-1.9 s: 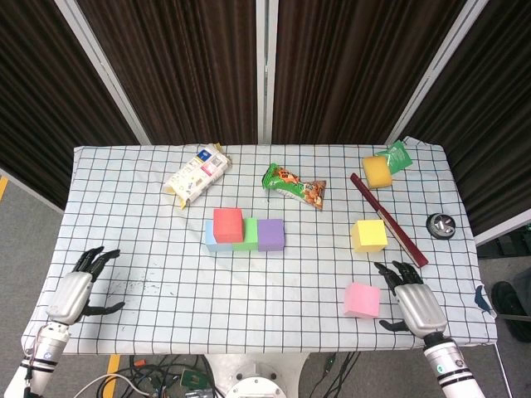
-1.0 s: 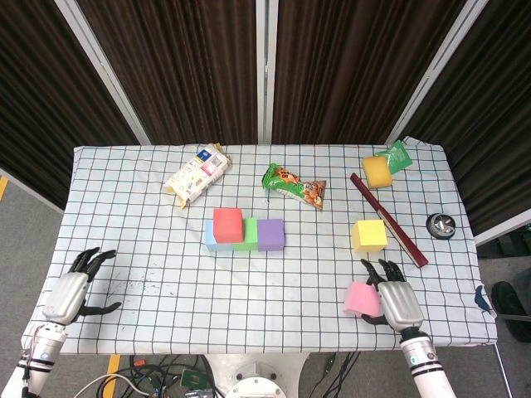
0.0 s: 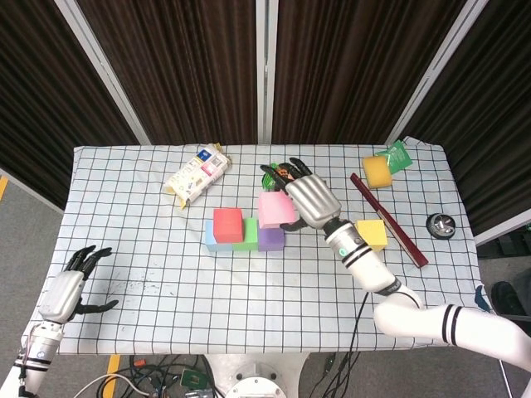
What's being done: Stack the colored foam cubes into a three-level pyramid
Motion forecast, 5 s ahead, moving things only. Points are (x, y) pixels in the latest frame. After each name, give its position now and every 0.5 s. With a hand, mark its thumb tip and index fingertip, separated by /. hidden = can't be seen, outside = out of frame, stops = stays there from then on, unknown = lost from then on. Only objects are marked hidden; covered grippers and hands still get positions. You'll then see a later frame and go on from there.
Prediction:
pink foam cube: (276, 210) (241, 211) (228, 213) (224, 214) stops
left robot hand: (117, 301)/(111, 249) (114, 300)/(107, 247) (111, 299)/(102, 246) stops
right robot hand: (280, 226)/(261, 167) (245, 225)/(221, 167) (231, 226)/(210, 171) (229, 226)/(208, 170) (244, 224)/(226, 166) (284, 236)/(272, 183) (288, 250)/(271, 200) (279, 250)/(261, 202) (276, 247)/(260, 200) stops

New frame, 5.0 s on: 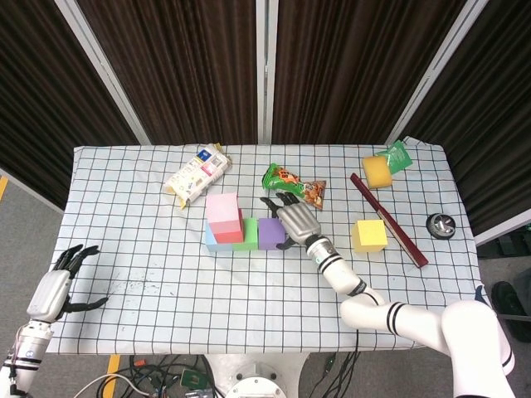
pink foam cube: (223, 213) (223, 213) (222, 213) (222, 212) (222, 212) (222, 213) (222, 212) (222, 210) (262, 205) (269, 218) (262, 224)
right robot hand: (277, 245)/(261, 198) (275, 245)/(259, 198) (275, 245)/(257, 199) (274, 247)/(255, 200) (258, 238)/(240, 186) (237, 232)/(219, 175) (227, 230)/(211, 172) (225, 224)/(212, 166) (265, 218)/(256, 160) (273, 231)/(261, 177) (266, 237)/(254, 184)

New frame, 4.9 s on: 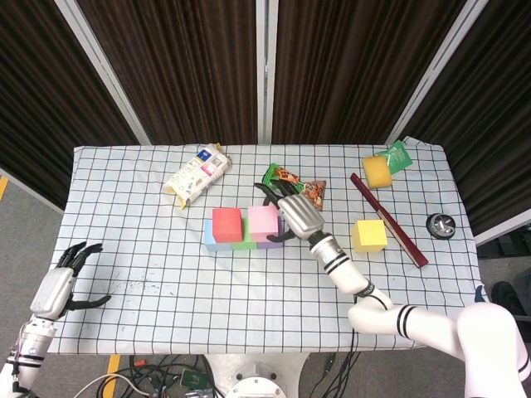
robot's right hand: (268, 219) (263, 219) (263, 219) (261, 219) (261, 219) (260, 219) (259, 219) stops

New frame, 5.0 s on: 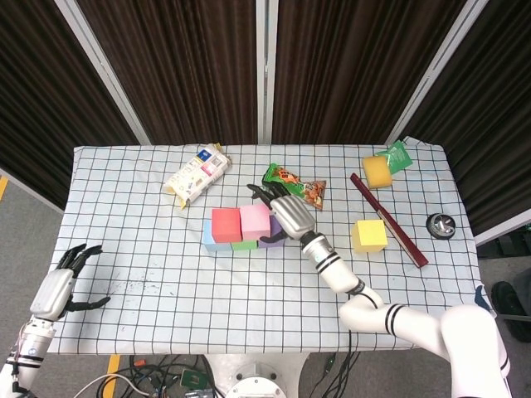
right robot hand: (261, 238)/(247, 186) (265, 232)/(254, 176) (304, 224)/(298, 172) (291, 227)/(288, 181) (282, 222)/(278, 179) (280, 222)/(277, 180) (287, 201)/(280, 156) (273, 223)/(261, 167) (262, 239)/(243, 186) (259, 239)/(239, 187) (255, 234)/(239, 184)

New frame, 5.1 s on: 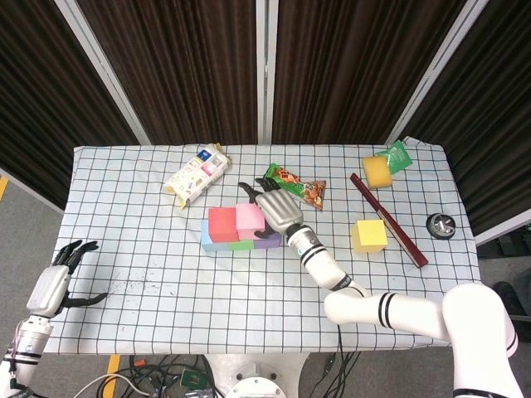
robot's right hand: (254, 214) (257, 213) (264, 216) (263, 218) (260, 218) (258, 219) stops

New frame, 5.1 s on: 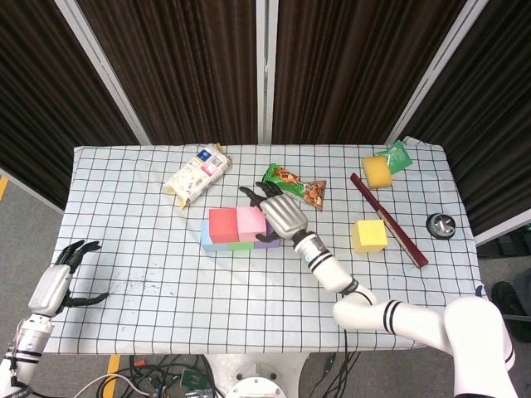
yellow foam cube: (369, 235) (369, 235) (369, 235) (369, 235) (369, 235) (368, 234) (344, 211) (285, 193) (244, 212) (240, 213) (238, 213)
left robot hand: (109, 294)/(100, 242) (109, 293)/(100, 241) (111, 293)/(102, 241) (119, 294)/(112, 242) (123, 295)/(116, 243) (124, 295)/(118, 244) (124, 294)/(118, 242) (121, 290)/(112, 238) (114, 284)/(102, 233) (108, 282)/(94, 231) (105, 282)/(91, 231)
right robot hand: (256, 235)/(240, 187) (261, 237)/(243, 185) (289, 227)/(277, 170) (364, 232)/(357, 178) (382, 250)/(373, 200) (374, 248)/(360, 198) (348, 226)/(334, 170) (292, 209)/(268, 147) (251, 225)/(218, 167) (244, 225)/(213, 170) (241, 225)/(212, 171)

